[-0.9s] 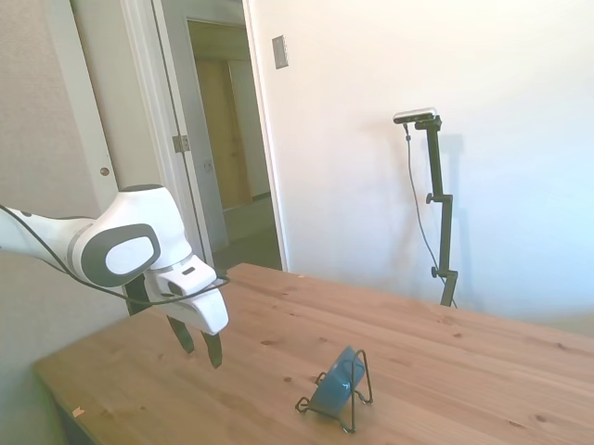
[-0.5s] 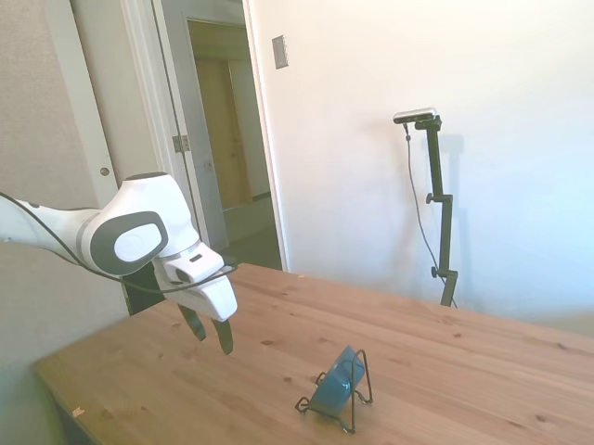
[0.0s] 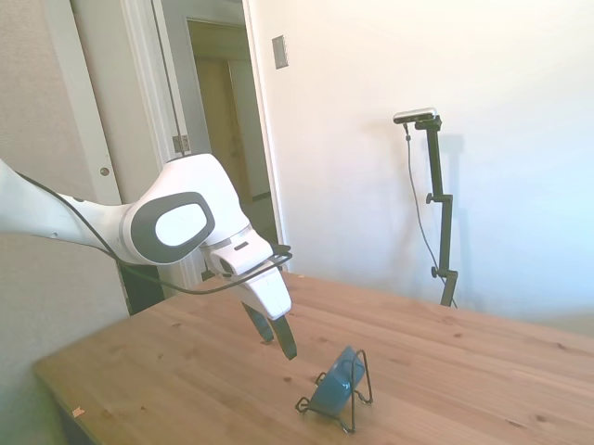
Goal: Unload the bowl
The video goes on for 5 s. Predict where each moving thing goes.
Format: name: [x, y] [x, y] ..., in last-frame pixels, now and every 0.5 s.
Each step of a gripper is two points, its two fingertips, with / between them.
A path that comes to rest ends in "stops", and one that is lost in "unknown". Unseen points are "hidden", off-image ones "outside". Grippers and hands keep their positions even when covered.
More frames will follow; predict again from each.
blue bowl: [337, 383] [337, 383] [337, 383] [337, 383] [337, 383] [336, 382] [335, 381] [331, 379] [304, 354] [284, 344] [266, 341]
gripper: [290, 352]/[269, 337] [311, 362]/[294, 348] [329, 387]/[315, 374] [341, 394]/[326, 381] [352, 404]/[338, 390] [348, 397]/[339, 389] [342, 395]/[341, 394] [337, 390]/[337, 389] [318, 360]/[318, 360] [290, 328]/[290, 328] [263, 339]/[263, 339]

